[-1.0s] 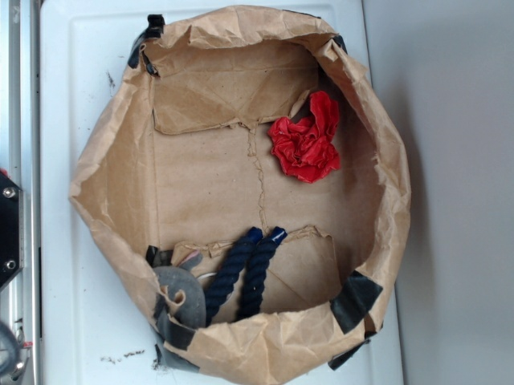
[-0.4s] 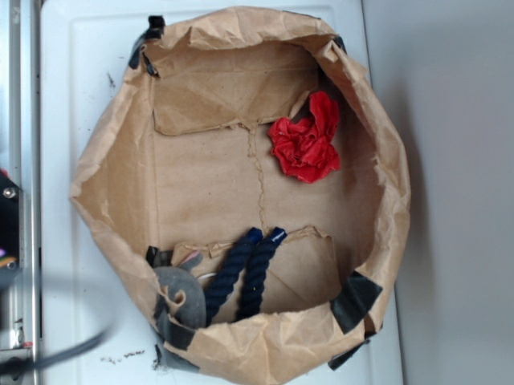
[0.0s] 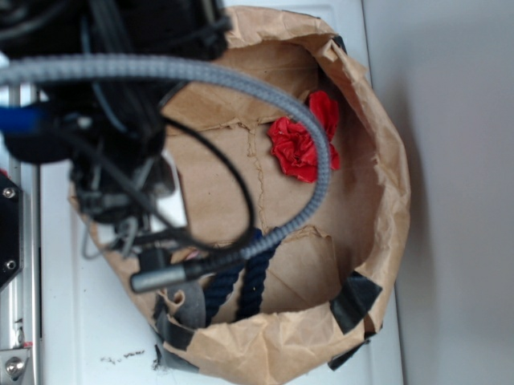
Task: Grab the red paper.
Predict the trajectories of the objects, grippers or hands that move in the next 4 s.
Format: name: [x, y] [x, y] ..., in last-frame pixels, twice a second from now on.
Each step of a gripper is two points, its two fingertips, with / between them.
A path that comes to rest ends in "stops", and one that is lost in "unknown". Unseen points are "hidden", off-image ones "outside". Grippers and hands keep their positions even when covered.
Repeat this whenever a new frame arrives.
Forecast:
crumpled red paper: [307, 141] [307, 141] [307, 141] [307, 141] [306, 143] [303, 147] [300, 151] [285, 158] [223, 180]
robot gripper: [133, 188]/[178, 178] [146, 186]/[193, 174] [197, 197]/[253, 172] [202, 191]/[263, 175] [215, 184]/[275, 173] [240, 173]/[290, 165] [265, 163]/[305, 157] [273, 158]/[304, 154] [211, 176]/[239, 172]

